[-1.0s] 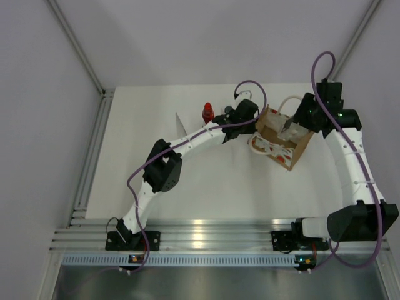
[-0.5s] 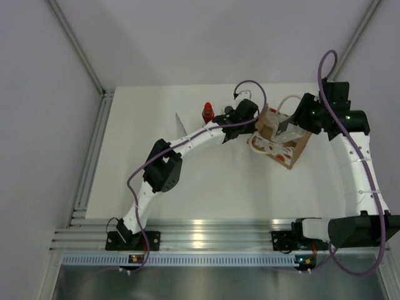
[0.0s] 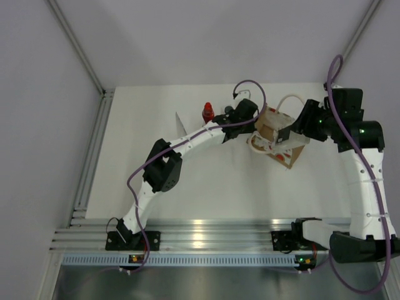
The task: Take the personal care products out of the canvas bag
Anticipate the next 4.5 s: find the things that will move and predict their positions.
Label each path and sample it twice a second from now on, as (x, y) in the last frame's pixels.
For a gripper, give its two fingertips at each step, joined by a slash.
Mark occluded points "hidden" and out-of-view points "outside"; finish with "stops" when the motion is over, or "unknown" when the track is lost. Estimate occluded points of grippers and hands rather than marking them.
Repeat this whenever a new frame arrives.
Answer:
clear bottle with dark cap: (291, 137) (287, 159) (282, 174) (279, 180) (277, 179) stops
robot's left gripper: (252, 125)/(253, 125) (251, 125)/(252, 125) (251, 125)/(252, 125) (251, 125)/(254, 125) (246, 119)/(263, 118) (230, 97)/(253, 94) (186, 96)/(211, 91) (144, 126)/(170, 121) (106, 155)/(133, 147) (94, 165)/(121, 157)
robot's right gripper: (292, 128)/(302, 131) (287, 152)/(297, 153) (278, 169)/(288, 170) (275, 173)/(285, 174) (274, 171)/(284, 172) (274, 171)/(283, 171) (268, 167)/(287, 167) (275, 148)/(299, 150) (302, 149)/(331, 150) (312, 158)/(341, 161)

